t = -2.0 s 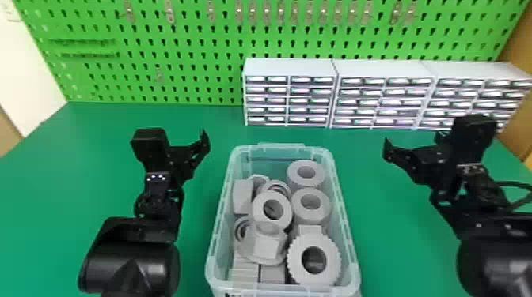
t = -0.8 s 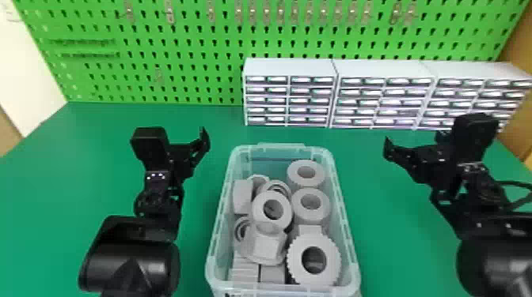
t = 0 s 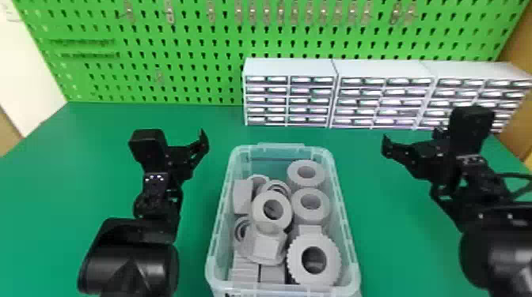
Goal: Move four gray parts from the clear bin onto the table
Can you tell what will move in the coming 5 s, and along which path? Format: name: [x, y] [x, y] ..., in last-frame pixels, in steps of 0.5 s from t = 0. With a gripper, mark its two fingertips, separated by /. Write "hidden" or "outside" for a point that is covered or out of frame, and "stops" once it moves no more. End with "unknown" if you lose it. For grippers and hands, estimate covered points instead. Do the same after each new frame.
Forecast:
right gripper: [384, 137]/[438, 129] [375, 121]/[428, 114] [366, 110]/[420, 103] [356, 101]/[411, 94] [349, 93]/[404, 86] [330, 100]/[384, 91] [314, 113]/[366, 103] [301, 127]/[351, 115] [290, 140]/[339, 127] [288, 151]/[336, 137] [285, 163]/[332, 148]

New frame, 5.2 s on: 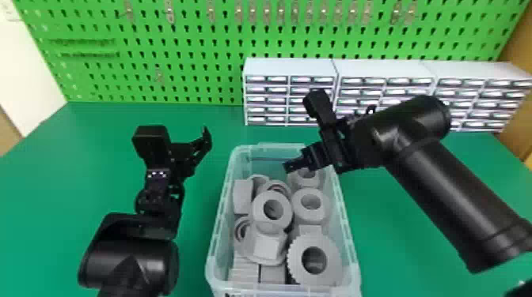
gray toothed gear: [306, 176] [306, 176] [306, 176] [306, 176] [306, 176] [305, 176] [303, 177] [298, 174] [290, 169] [287, 161] [292, 155]
right gripper: [284, 168]/[331, 153] [282, 173]/[328, 157] [280, 179]/[326, 163] [278, 186]/[324, 170] [277, 188]/[322, 172] [283, 187]/[321, 172] [284, 185]/[319, 171] [281, 180]/[316, 167] [272, 174]/[308, 161] [270, 165]/[305, 153] [274, 158]/[310, 147]

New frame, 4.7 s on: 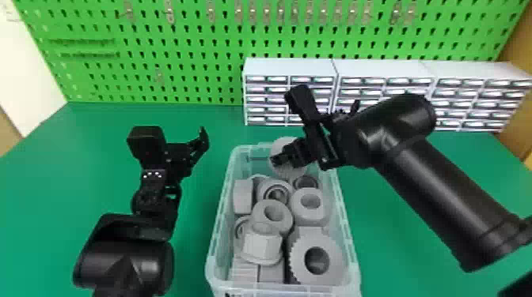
gray toothed gear: [288, 158] [295, 152] [309, 146] [324, 142] [343, 141] [364, 144] [390, 155] [413, 171] [414, 186] [408, 198] [406, 207]
left gripper: [150, 130]/[202, 128] [150, 132]/[202, 129] [149, 135]/[201, 132] [149, 137]/[200, 134] [149, 139]/[200, 136] [150, 139]/[201, 136] [153, 139]/[205, 137] [156, 138]/[208, 136] [159, 137]/[210, 136] stops
right gripper: [271, 162]/[307, 150] [277, 155]/[314, 145] [290, 148]/[327, 138] [304, 143]/[342, 134] [322, 141]/[362, 133] [342, 143]/[384, 136] [367, 152]/[411, 147] [390, 165]/[435, 164] [392, 180]/[436, 179] [385, 193]/[429, 191] [384, 201]/[428, 200]

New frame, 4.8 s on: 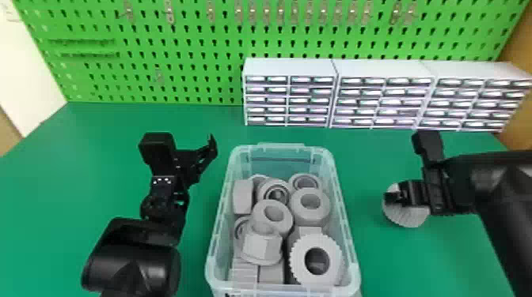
gray toothed gear: [406, 204] [407, 211] [407, 215] [407, 219] stops
right gripper: [383, 198]/[427, 197] [384, 205]/[428, 203] [385, 209]/[429, 207] [384, 210]/[431, 207] [382, 207]/[433, 203] [382, 187]/[434, 181] [365, 171]/[417, 162] [344, 159]/[395, 148] [321, 161]/[369, 147] [300, 170]/[347, 154] [287, 179]/[332, 162]

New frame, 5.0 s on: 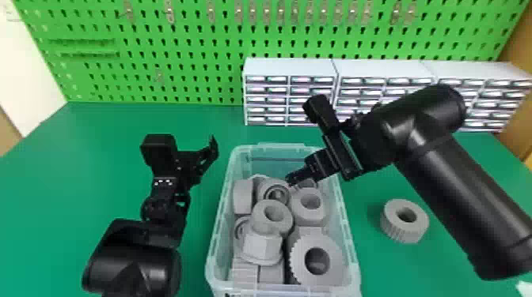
gray toothed gear: [310, 207] [310, 207] [310, 207] [310, 207] [310, 207] [310, 207] [311, 207] [312, 207] [313, 206] [311, 199] [308, 188]
right gripper: [287, 179]/[332, 162] [281, 189]/[326, 170] [276, 197]/[321, 178] [278, 207]/[322, 186] [281, 211]/[325, 190] [283, 207]/[327, 186] [286, 208]/[328, 187] [291, 209]/[329, 191] [293, 209]/[329, 191] [293, 200]/[328, 184] [289, 190]/[324, 175]

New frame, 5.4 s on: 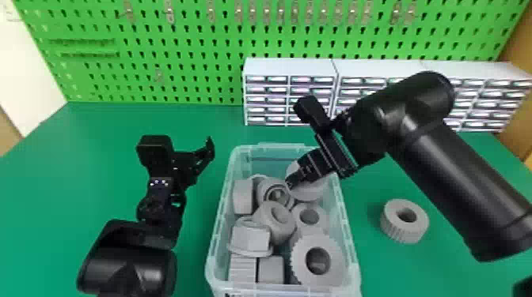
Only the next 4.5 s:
gray toothed gear: [305, 180] [304, 170] [310, 159] [327, 150] [347, 152] [359, 160] [367, 168] [372, 177] [375, 187] [376, 197]
right gripper: [286, 183]/[322, 168] [285, 173]/[321, 158] [291, 161]/[327, 147] [306, 151]/[345, 138] [325, 151]/[365, 141] [337, 158]/[378, 149] [345, 166]/[386, 158] [350, 174]/[391, 166] [353, 185]/[394, 176] [352, 195]/[395, 186]

